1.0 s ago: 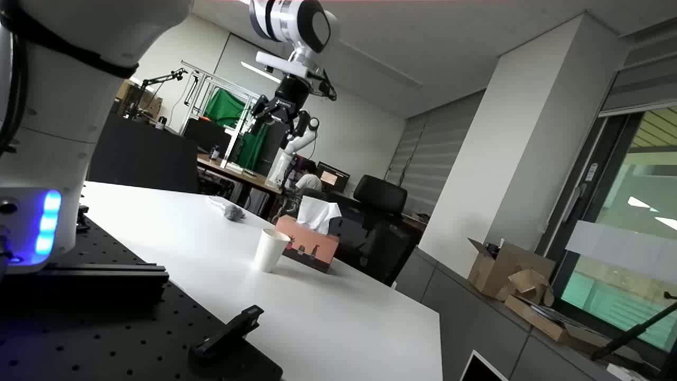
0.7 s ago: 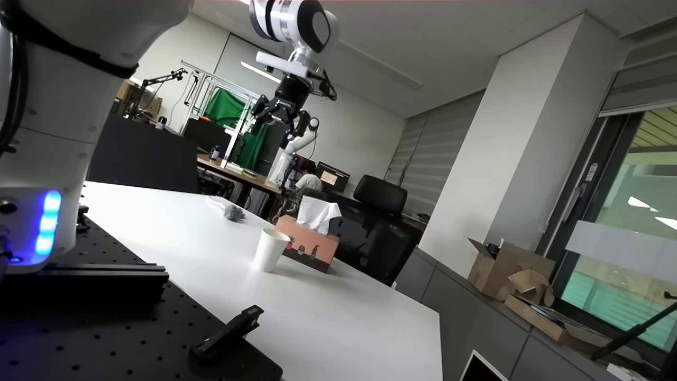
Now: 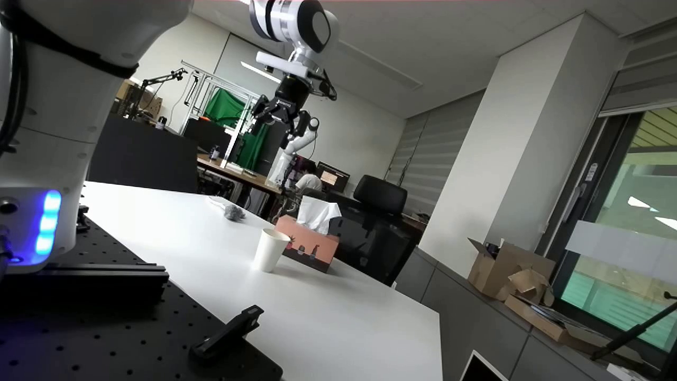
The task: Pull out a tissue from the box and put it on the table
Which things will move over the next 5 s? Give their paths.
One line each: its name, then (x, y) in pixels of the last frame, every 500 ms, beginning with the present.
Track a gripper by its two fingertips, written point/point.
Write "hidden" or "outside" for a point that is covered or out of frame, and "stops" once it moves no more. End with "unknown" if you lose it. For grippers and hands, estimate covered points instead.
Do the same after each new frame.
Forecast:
white tissue: (317, 215) (317, 215) (317, 215) (317, 215) (317, 215) (317, 215) (317, 215) (317, 215) (317, 215) (314, 206) (310, 194)
gripper: (282, 147)/(256, 135) (298, 153)/(272, 142) (335, 173)/(312, 164) (349, 182)/(329, 175) (350, 182)/(330, 175) (350, 186)/(330, 179) (337, 200)/(323, 192) (323, 206)/(312, 199) (320, 208)/(316, 205) (319, 207)/(319, 207) (321, 186)/(321, 185)

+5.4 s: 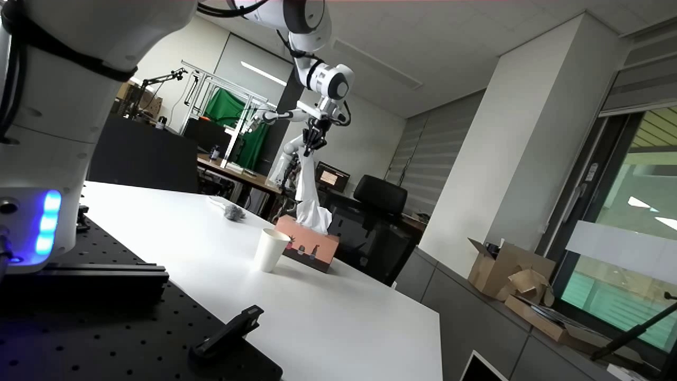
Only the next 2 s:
white tissue: (307, 184) (266, 176) (216, 200) (201, 218) (186, 241)
gripper: (307, 157)/(307, 157) (263, 152)/(263, 152) (222, 178)/(221, 178) (231, 191)/(218, 185) (265, 195)/(245, 185)

